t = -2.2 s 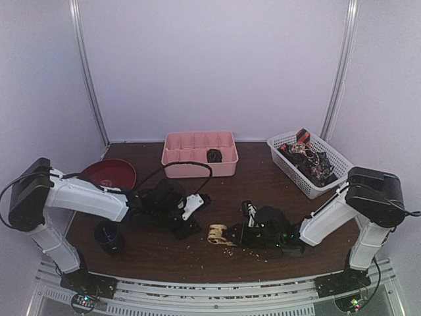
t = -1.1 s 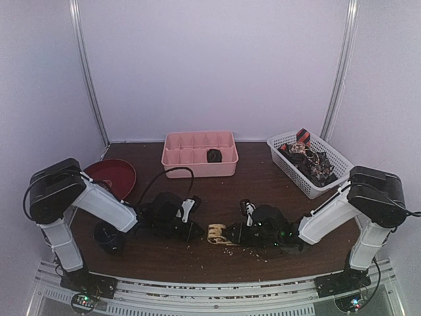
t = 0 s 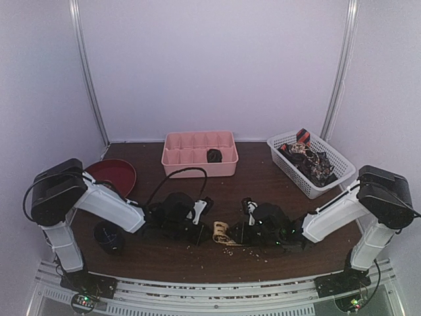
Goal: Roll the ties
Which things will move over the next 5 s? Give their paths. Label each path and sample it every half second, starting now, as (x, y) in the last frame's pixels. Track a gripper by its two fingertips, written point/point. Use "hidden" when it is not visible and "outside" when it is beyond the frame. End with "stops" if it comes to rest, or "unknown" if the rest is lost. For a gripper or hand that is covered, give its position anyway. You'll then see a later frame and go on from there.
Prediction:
yellow patterned tie: (224, 234) (226, 234) (225, 234) (228, 234) (233, 235) (241, 235) (245, 236) (245, 236) (245, 236) (245, 236) (242, 237)
left gripper: (210, 238)/(213, 234) (212, 236)/(216, 232) (211, 234)/(215, 230) (215, 233)/(219, 229) (221, 233)/(224, 229) (226, 234)/(230, 230) (232, 237)/(236, 231) (235, 240)/(241, 234) (237, 246)/(243, 237) (237, 247)/(243, 236) (234, 246)/(238, 236)
right gripper: (227, 235)/(226, 230) (229, 235)/(228, 230) (229, 236)/(228, 230) (233, 236)/(232, 230) (240, 235)/(239, 230) (244, 231)/(242, 225) (245, 230)/(242, 223) (244, 234)/(241, 227) (245, 234)/(243, 228) (245, 235)/(243, 228) (243, 236)/(240, 230)

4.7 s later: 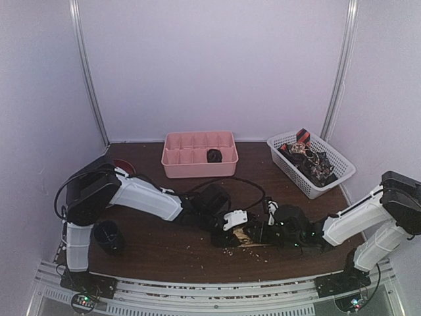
yellow patterned tie: (245, 236) (239, 238) (236, 239) (236, 240) (237, 240) (241, 239) (247, 239) (252, 240) (257, 240) (262, 239) (264, 240)
left gripper: (239, 244)/(242, 235) (229, 247)/(234, 236) (211, 247)/(218, 239) (207, 244)/(214, 238) (216, 243)/(221, 238) (224, 241)/(228, 236) (231, 238)/(236, 234) (235, 240)/(241, 235) (239, 238)/(244, 233) (246, 236)/(251, 232) (249, 236)/(254, 232)
right gripper: (245, 235)/(243, 228) (241, 237)/(238, 232) (239, 238)/(236, 233) (239, 238)/(236, 233) (241, 239)/(238, 233) (244, 239)/(242, 233) (250, 238)/(248, 232) (255, 237)/(252, 230) (261, 232)/(257, 226) stops

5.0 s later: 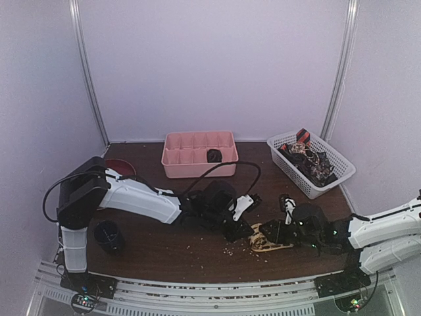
yellow patterned tie: (264, 240) (263, 240) (256, 244) (247, 250) stops
left gripper: (249, 236)/(255, 232) (229, 229)/(236, 224) (214, 231)/(223, 224) (215, 242)/(224, 235) (227, 250)/(234, 243) (226, 258)/(234, 252) (232, 269)/(240, 256) (239, 271)/(245, 253) (239, 266)/(245, 252) (237, 265)/(243, 254) (236, 263)/(242, 253)
right gripper: (262, 234)/(259, 227) (264, 237)/(261, 230) (259, 242)/(256, 236) (250, 248)/(246, 242) (251, 250)/(247, 244) (253, 252)/(249, 245) (253, 252)/(249, 246) (253, 252)/(249, 246) (251, 252)/(247, 246) (253, 252)/(249, 246) (258, 250)/(254, 244)

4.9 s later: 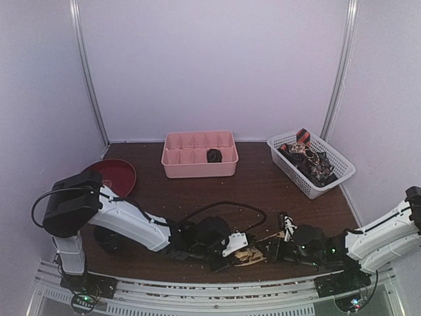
yellow patterned tie: (249, 253) (247, 245) (244, 243) (240, 244) (234, 243) (235, 243) (238, 243) (240, 242) (244, 242) (247, 242) (249, 242)
left gripper: (236, 264)/(242, 253) (232, 255)/(238, 245) (231, 253)/(237, 243) (230, 253)/(236, 243) (208, 255)/(215, 244) (197, 248)/(206, 237) (207, 246)/(216, 237) (218, 245)/(226, 238) (225, 244)/(234, 236) (230, 243)/(237, 236) (231, 243)/(238, 236)
right gripper: (259, 251)/(255, 244) (256, 244)/(253, 238) (249, 243)/(246, 236) (239, 243)/(236, 236) (238, 244)/(235, 238) (239, 244)/(236, 238) (242, 243)/(240, 238) (246, 243)/(244, 238) (250, 244)/(248, 238) (254, 244)/(253, 237) (257, 242)/(255, 235)

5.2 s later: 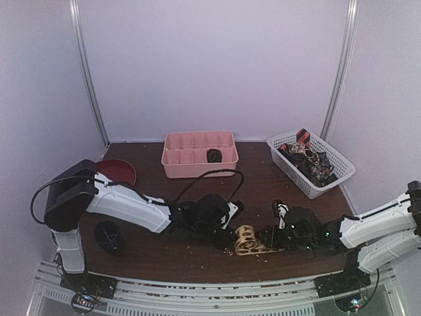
yellow patterned tie: (250, 242) (244, 242) (241, 242) (237, 242) (234, 242) (234, 242) (237, 242) (240, 242) (244, 243) (248, 244) (249, 244)
left gripper: (230, 244)/(237, 237) (228, 242)/(236, 235) (226, 242)/(233, 235) (219, 245)/(226, 235) (212, 249)/(220, 234) (212, 252)/(223, 236) (217, 248)/(226, 234) (218, 247)/(228, 233) (224, 245)/(233, 231) (231, 246)/(241, 232) (224, 242)/(237, 230)
right gripper: (258, 240)/(256, 234) (252, 246)/(251, 238) (249, 244)/(249, 237) (245, 244)/(244, 238) (242, 244)/(240, 238) (242, 244)/(240, 238) (245, 245)/(245, 238) (247, 241)/(245, 235) (249, 239)/(246, 233) (249, 238)/(245, 231) (253, 242)/(250, 236)

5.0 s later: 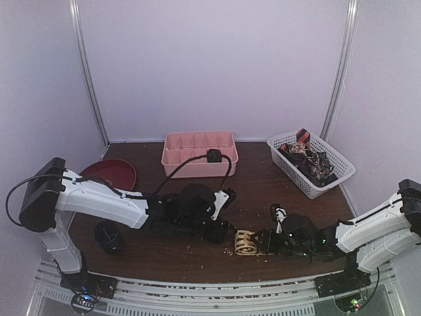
yellow patterned tie: (249, 244) (241, 245) (234, 246) (234, 246) (235, 245) (234, 244) (233, 244) (234, 244) (239, 243) (243, 242) (247, 242)
left gripper: (223, 242)/(236, 230) (211, 251)/(223, 243) (209, 258)/(221, 246) (223, 262)/(230, 249) (226, 257)/(232, 245) (228, 253)/(232, 243) (219, 255)/(226, 244) (207, 256)/(217, 246) (213, 254)/(223, 244) (218, 252)/(229, 242) (223, 251)/(234, 240)
right gripper: (253, 243)/(250, 236) (245, 244)/(242, 238) (238, 244)/(234, 237) (238, 244)/(234, 237) (240, 244)/(236, 237) (239, 245)/(235, 236) (237, 246)/(234, 237) (242, 247)/(239, 239) (247, 246)/(244, 238) (253, 245)/(250, 237) (257, 245)/(254, 236)

